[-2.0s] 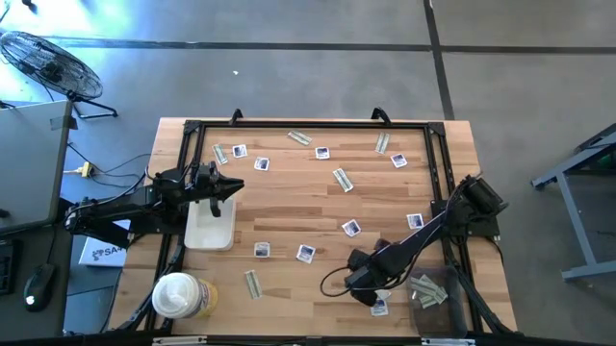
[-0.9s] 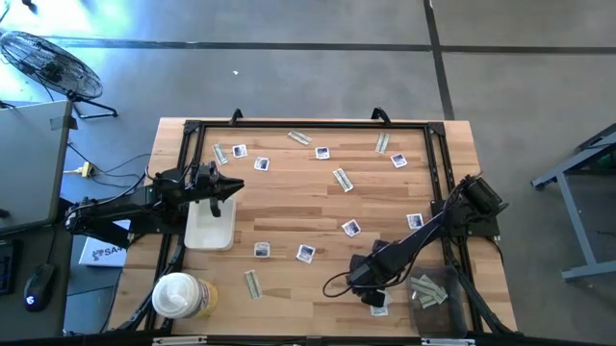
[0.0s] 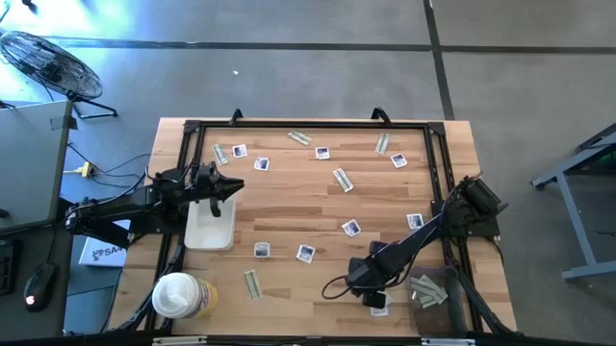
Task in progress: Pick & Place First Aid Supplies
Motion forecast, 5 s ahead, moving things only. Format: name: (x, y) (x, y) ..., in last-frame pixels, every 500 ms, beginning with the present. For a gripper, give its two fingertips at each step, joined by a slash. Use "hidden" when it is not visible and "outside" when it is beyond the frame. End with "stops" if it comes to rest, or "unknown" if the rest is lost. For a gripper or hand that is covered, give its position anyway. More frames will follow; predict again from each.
paper-wrapped bandage strip: (382, 293) hidden hidden hidden (419, 274) (419, 278) stops
robot's right gripper: (374, 283)/(375, 277) (374, 279)/(374, 279) (381, 261)/(381, 261) (411, 252)/(411, 252) (415, 252)/(415, 252) (421, 269)/(421, 269) (423, 274)/(423, 274) (419, 259)/(419, 259) (419, 268)/(419, 268) (416, 283)/(416, 283) (422, 283)/(422, 283)

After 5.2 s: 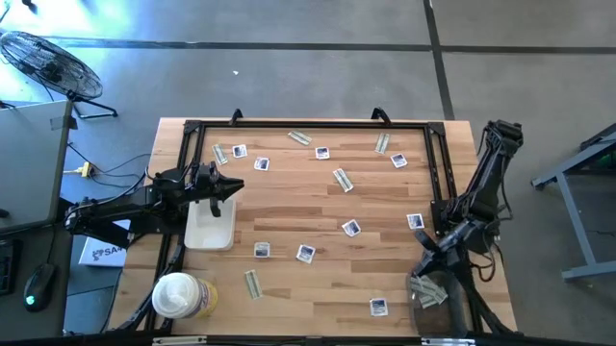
robot's right gripper: (418, 277)/(418, 277) (414, 270)/(414, 270) (413, 270)/(410, 266) (415, 275)/(411, 269) (403, 277)/(400, 270) (396, 268)/(399, 262) (394, 285)/(399, 281) (401, 288)/(408, 286) (404, 293)/(413, 291) (411, 285)/(417, 284) (411, 285)/(415, 285)

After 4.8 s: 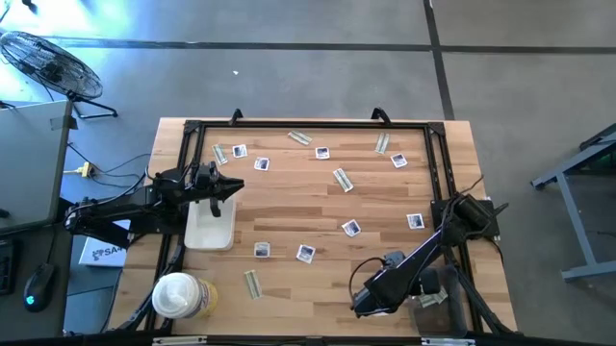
paper-wrapped bandage strip: hidden (421, 286) (421, 286) (421, 286) (422, 287) hidden hidden hidden (429, 280) stops
robot's right gripper: (412, 285)/(416, 285) (411, 284)/(415, 283) (408, 283)/(412, 283) (411, 285)/(415, 284) (416, 283)/(416, 283) (418, 283)/(418, 283) (418, 296)/(418, 296) (432, 287)/(432, 287) (448, 281)/(448, 281) (451, 275)/(457, 271) (410, 252)/(413, 249)

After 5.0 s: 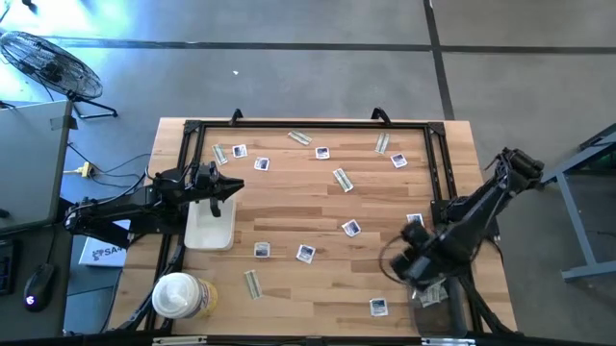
paper-wrapped bandage strip: (343, 180) (343, 180) (343, 180) (343, 180) (343, 180) (343, 180) (344, 180) (343, 184) (342, 190) (340, 196) (345, 204)
robot's right gripper: (410, 252)/(413, 249) (357, 201)/(360, 198) (342, 190)/(345, 188) (347, 188)/(351, 186) (348, 181)/(357, 180) (348, 185)/(353, 185) (350, 188)/(354, 187) (349, 192)/(353, 191) (351, 192)/(351, 192) (353, 192)/(353, 192) (360, 196)/(360, 196)

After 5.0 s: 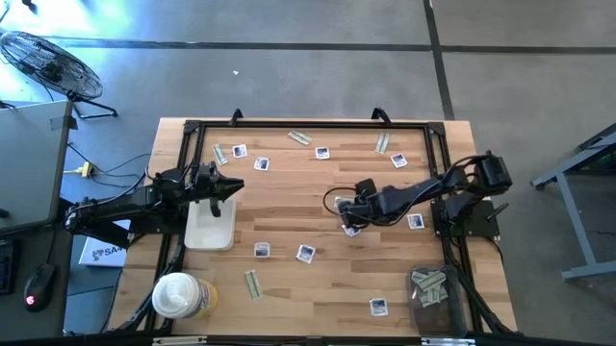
paper-wrapped bandage strip: (345, 204) (345, 204) (345, 203) (346, 204) (363, 232) (391, 266) hidden hidden hidden (421, 293) (421, 293)
robot's right gripper: (360, 196)/(360, 196) (359, 197)/(363, 196) (357, 202)/(360, 201) (359, 203)/(359, 203) (366, 212)/(366, 212) (395, 256)/(395, 256) (423, 278)/(423, 278) (434, 290)/(433, 285) (391, 268)/(390, 263) (354, 177)/(356, 173) (359, 151)/(370, 145)

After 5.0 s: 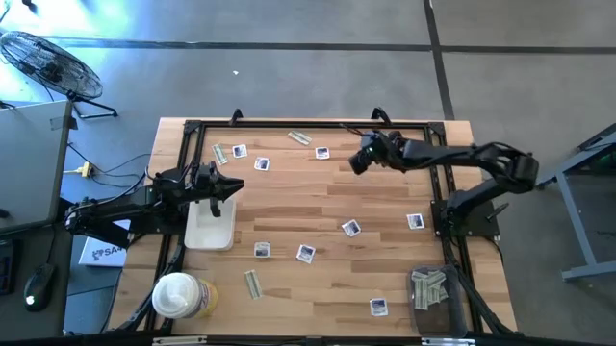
paper-wrapped bandage strip: hidden hidden hidden hidden hidden hidden (367, 159) (366, 159) (365, 162) (361, 176) (357, 189)
robot's right gripper: (359, 151)/(370, 145) (366, 147)/(379, 146) (371, 146)/(382, 149) (370, 150)/(381, 153) (359, 167)/(370, 167) (347, 169)/(358, 166) (349, 170)/(360, 168) (353, 173)/(361, 172) (361, 174)/(361, 174) (355, 178)/(355, 178) (358, 191)/(358, 191)

